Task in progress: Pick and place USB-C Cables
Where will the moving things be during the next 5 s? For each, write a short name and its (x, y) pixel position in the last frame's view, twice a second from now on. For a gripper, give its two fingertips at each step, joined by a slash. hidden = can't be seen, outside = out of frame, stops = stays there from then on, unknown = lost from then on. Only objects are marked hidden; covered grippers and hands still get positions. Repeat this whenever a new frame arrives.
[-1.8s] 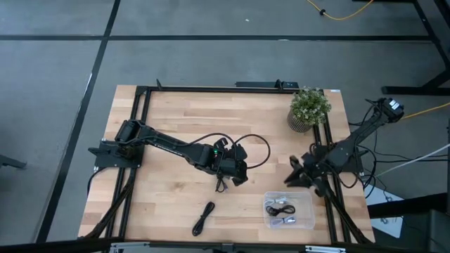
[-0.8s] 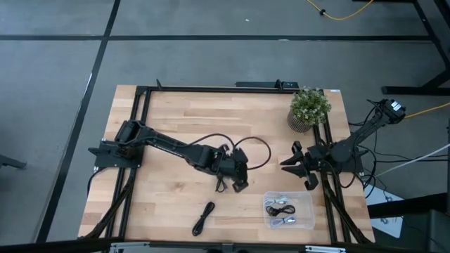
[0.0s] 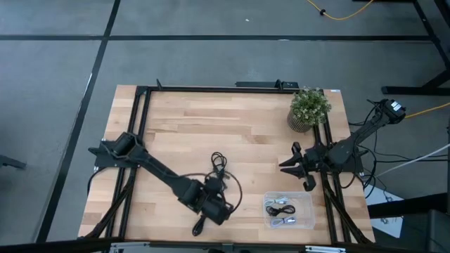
black bundled cable: (203, 219) (203, 219) (203, 219) (203, 219) (203, 219) (204, 219) hidden (243, 190) (269, 188) (284, 196) (283, 203)
dark loosely looped cable: (219, 171) (219, 171) (219, 171) (219, 171) (219, 171) (219, 171) (219, 171) (224, 163) (227, 158) stops
robot's left gripper: (218, 202)/(220, 203) (219, 206)/(221, 207) (217, 203)/(222, 207) (223, 198)/(229, 202) (211, 212)/(217, 216) (201, 220)/(207, 223) (205, 217)/(211, 219) (226, 200)/(228, 200) (278, 182)/(279, 184) (290, 196)/(290, 198) (289, 198)/(290, 205)
robot's right gripper: (281, 170)/(279, 166) (280, 171)/(279, 167) (280, 171)/(279, 167) (280, 171)/(279, 167) (279, 172)/(278, 168) (279, 172)/(278, 168) (279, 172)/(278, 168) (279, 172)/(278, 168) (282, 165)/(281, 161) (290, 159)/(289, 155) (291, 159)/(289, 154)

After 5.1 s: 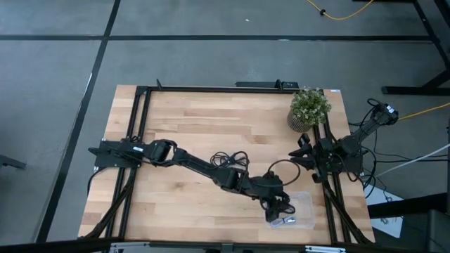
black bundled cable: (283, 204) (289, 209) (284, 206) (258, 187) (242, 174) (243, 175) (248, 179) stops
clear plastic container: (289, 210) (289, 210) (284, 206) (260, 188) (245, 177) (246, 180) (251, 185) stops
small black coiled cable: (281, 210) (281, 210) (276, 207) (252, 190) (238, 179) (238, 180) (242, 183) stops
pale lavender coiled cable: (283, 221) (283, 221) (279, 217) (257, 197) (244, 184) (245, 184) (248, 189) stops
robot's left gripper: (289, 197)/(290, 205) (292, 196)/(293, 203) (285, 198)/(286, 205) (241, 174)/(244, 180) (243, 156)/(247, 162) (226, 151)/(230, 156) (250, 160)/(253, 166) (262, 174)/(265, 181) (270, 186)/(272, 193) (257, 175)/(260, 182) (217, 159)/(218, 167)
robot's right gripper: (291, 159)/(289, 155) (291, 160)/(290, 156) (293, 165)/(291, 161) (292, 167)/(290, 163) (292, 167)/(290, 162) (292, 168)/(289, 164) (291, 169)/(289, 164) (291, 169)/(288, 165) (294, 156)/(293, 152) (294, 172)/(291, 168) (276, 173)/(274, 169)

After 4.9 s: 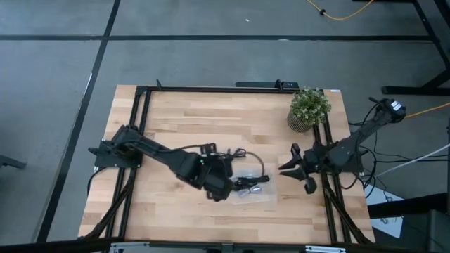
black bundled cable: (250, 181) (250, 181) (250, 181) (250, 181) (256, 182) (263, 183) (268, 185) stops
clear plastic container: (252, 186) (252, 186) (252, 186) (252, 186) (259, 187) (266, 188) (271, 190) stops
small black coiled cable: (243, 185) (243, 185) (243, 185) (243, 185) (249, 185) (256, 185) (261, 187) stops
pale lavender coiled cable: (250, 191) (250, 191) (250, 191) (250, 191) (255, 192) (261, 192) (265, 194) stops
pale blue coiled cable: (243, 179) (243, 179) (243, 179) (243, 179) (249, 179) (256, 180) (261, 181) stops
robot's left gripper: (223, 164)/(224, 171) (207, 138)/(209, 145) (199, 148)/(202, 155) (211, 151)/(213, 158) (216, 154)/(217, 161) stops
robot's right gripper: (280, 173)/(279, 169) (263, 168)/(263, 164) (253, 178)/(252, 174) (256, 184)/(255, 180) (266, 192)/(267, 188) (277, 201)/(278, 197) (283, 201)/(284, 197) (280, 198)/(280, 194) (264, 187)/(265, 182) (258, 166)/(260, 162) (284, 156)/(286, 152)

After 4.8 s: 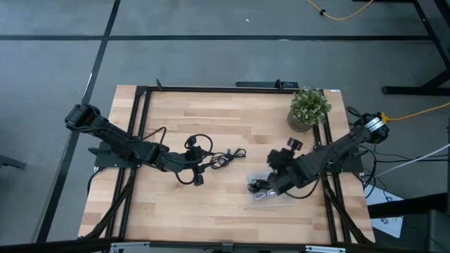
robot's left gripper: (216, 154)/(217, 161) (216, 154)/(217, 161) (216, 150)/(218, 157) (217, 147)/(219, 154) (217, 148)/(219, 154) (217, 147)/(219, 154) (217, 147)/(219, 153) (216, 145)/(219, 151) (216, 145)/(219, 150) (228, 153)/(230, 160) (227, 156)/(227, 163)
robot's right gripper: (274, 158)/(276, 154) (289, 151)/(291, 147) (282, 146)/(284, 143) (267, 162)/(268, 158) (265, 176)/(263, 172) (277, 162)/(275, 157) (283, 154)/(282, 149) (279, 148)/(279, 144) stops

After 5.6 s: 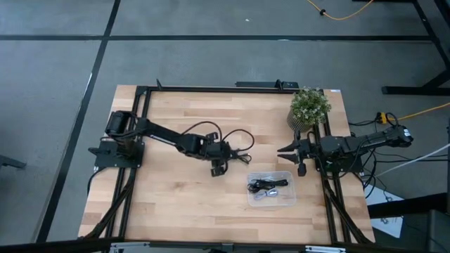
dark loosely looped cable: (231, 156) (230, 157) (228, 157) (228, 157) (234, 155) (256, 157) (273, 181) (273, 191) (269, 198) stops
robot's left gripper: (224, 152)/(225, 158) (220, 158)/(221, 164) (220, 156)/(221, 163) (218, 158)/(219, 163) (224, 160)/(224, 160) (246, 161)/(246, 161) (266, 187)/(266, 187) (265, 193)/(266, 196) (266, 190)/(267, 196) (259, 181)/(259, 186) (228, 176)/(228, 182)

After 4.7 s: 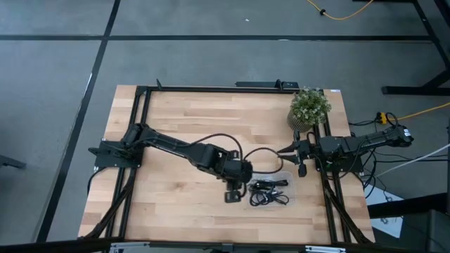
robot's left gripper: (245, 179)/(245, 184) (218, 169)/(217, 174) (202, 161)/(201, 167) (196, 154)/(195, 159) (191, 152)/(190, 157) (186, 150)/(185, 154) (185, 143)/(186, 147) (185, 146)/(185, 150) stops

